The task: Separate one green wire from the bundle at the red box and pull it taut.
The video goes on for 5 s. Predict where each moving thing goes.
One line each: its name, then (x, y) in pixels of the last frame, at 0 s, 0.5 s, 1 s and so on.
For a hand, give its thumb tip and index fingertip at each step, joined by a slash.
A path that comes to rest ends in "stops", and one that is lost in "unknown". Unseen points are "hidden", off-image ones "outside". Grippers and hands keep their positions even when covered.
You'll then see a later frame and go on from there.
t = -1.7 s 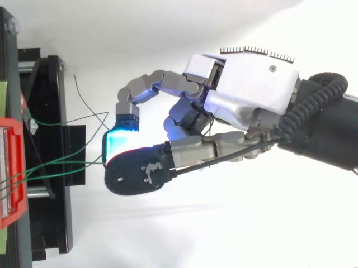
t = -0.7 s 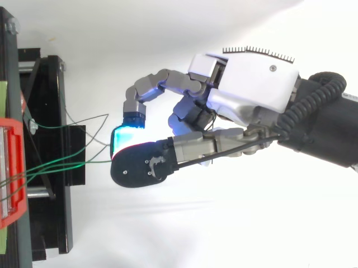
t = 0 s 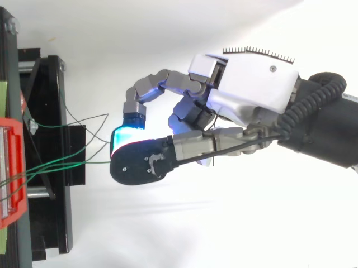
green wire: (64, 164) (63, 162) (63, 159) (61, 158) (60, 158) (59, 156) (59, 156) (59, 156) (57, 153) (55, 149) (55, 149)
five-fingered robot hand: (111, 167)/(126, 165) (110, 160)/(127, 163) (109, 153)/(128, 160) (105, 159)/(123, 163) (101, 164)/(118, 166) (100, 163)/(117, 166) (100, 164)/(118, 165) (100, 164)/(119, 164) (97, 157)/(116, 157) (92, 146)/(111, 146) (90, 140)/(112, 143)

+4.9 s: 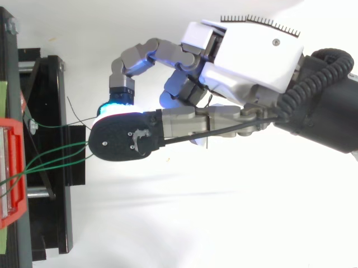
green wire: (55, 149) (56, 150) (56, 151) (57, 151) (57, 150) (57, 150) (57, 150) (57, 150) (60, 156) (61, 162) (67, 169)
five-fingered robot hand: (89, 140)/(111, 143) (92, 141)/(113, 144) (94, 143)/(115, 145) (97, 146)/(116, 146) (98, 153)/(115, 147) (98, 155)/(115, 147) (98, 154)/(115, 147) (97, 153)/(115, 147) (104, 158)/(121, 152) (106, 173)/(121, 165) (118, 176)/(132, 169)

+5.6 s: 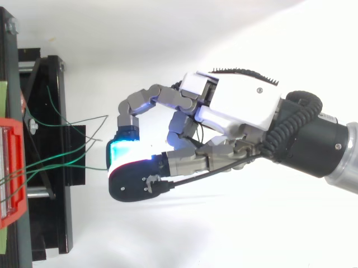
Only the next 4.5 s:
green wire: (62, 165) (62, 166) (62, 166) (68, 169) (93, 177) (103, 177) (95, 160) (92, 155) stops
green wire: (63, 152) (65, 152) (67, 154) (68, 159) (70, 176) (63, 185) (64, 173) (64, 168) stops
green wire: (64, 140) (64, 140) (64, 140) (63, 138) (67, 159) (75, 188) (71, 170) (69, 166) stops
five-fingered robot hand: (110, 183)/(120, 176) (110, 183)/(120, 176) (110, 182)/(121, 176) (122, 177)/(133, 171) (172, 157)/(183, 154) (193, 150)/(203, 148) (184, 154)/(191, 152) stops

